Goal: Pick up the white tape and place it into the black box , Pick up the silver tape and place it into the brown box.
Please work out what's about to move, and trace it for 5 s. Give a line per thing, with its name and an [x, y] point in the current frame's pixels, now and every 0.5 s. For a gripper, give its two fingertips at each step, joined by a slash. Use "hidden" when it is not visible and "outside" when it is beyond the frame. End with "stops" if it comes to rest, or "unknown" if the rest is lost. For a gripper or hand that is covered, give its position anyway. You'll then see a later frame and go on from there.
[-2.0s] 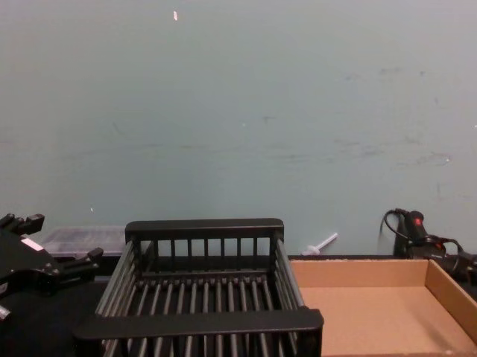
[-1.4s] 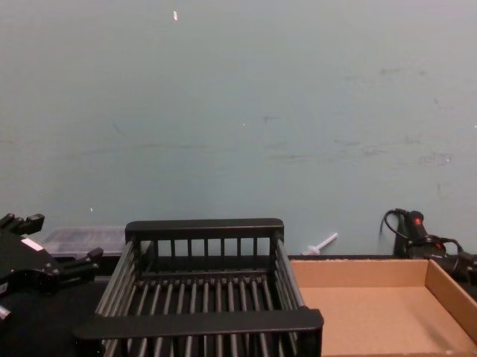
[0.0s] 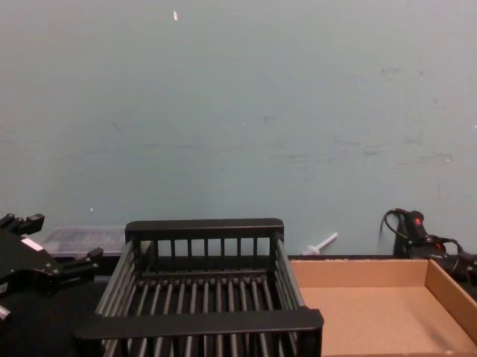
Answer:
robot's right gripper: [463, 251]/outside [458, 254]/outside [453, 259]/outside [444, 280]/outside [450, 356]/outside outside outside outside outside outside outside

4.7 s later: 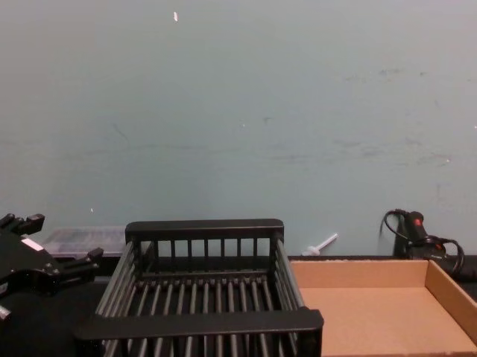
silver tape roll: hidden hidden hidden hidden [435, 300] [409, 279] [381, 287] [377, 296] [383, 304] [385, 307] [385, 307]
robot's right gripper: outside outside outside [464, 330]/[471, 327] [451, 268]/[458, 266] [425, 250]/[432, 248] [391, 268]/[397, 265] [389, 268]/[396, 266] [376, 272]/[404, 261] [366, 276]/[415, 258] [375, 275]/[426, 255]

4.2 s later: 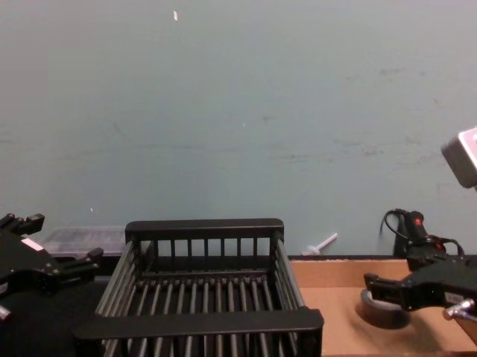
robot's right gripper: [371, 274]/[409, 260] [366, 276]/[415, 257] [388, 282]/[439, 260] [417, 324]/[467, 291] outside/[412, 326] outside/[339, 356] outside outside outside outside outside

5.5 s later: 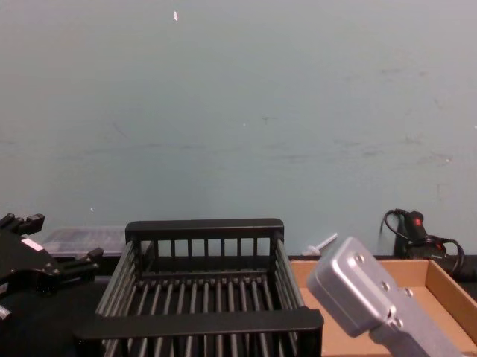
white tape roll: hidden hidden hidden hidden [228, 356] [229, 309] [229, 261] [224, 247] [221, 259] [224, 295] [225, 315]
robot's right gripper: outside outside outside outside [255, 338]/[261, 331] [256, 259]/[262, 255] [258, 218]/[264, 216] [245, 216]/[251, 214] [245, 241]/[250, 239] [242, 240]/[252, 236] [228, 243]/[260, 231]

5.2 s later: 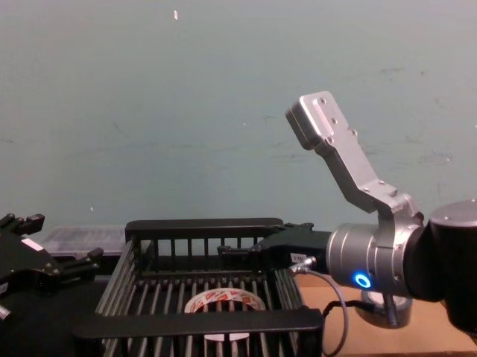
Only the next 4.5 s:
robot's right gripper: [224, 245]/[265, 230] [221, 247]/[268, 228] [248, 221]/[297, 206] [337, 192]/[390, 181] [385, 226]/[441, 216] [387, 247]/[442, 236] stops

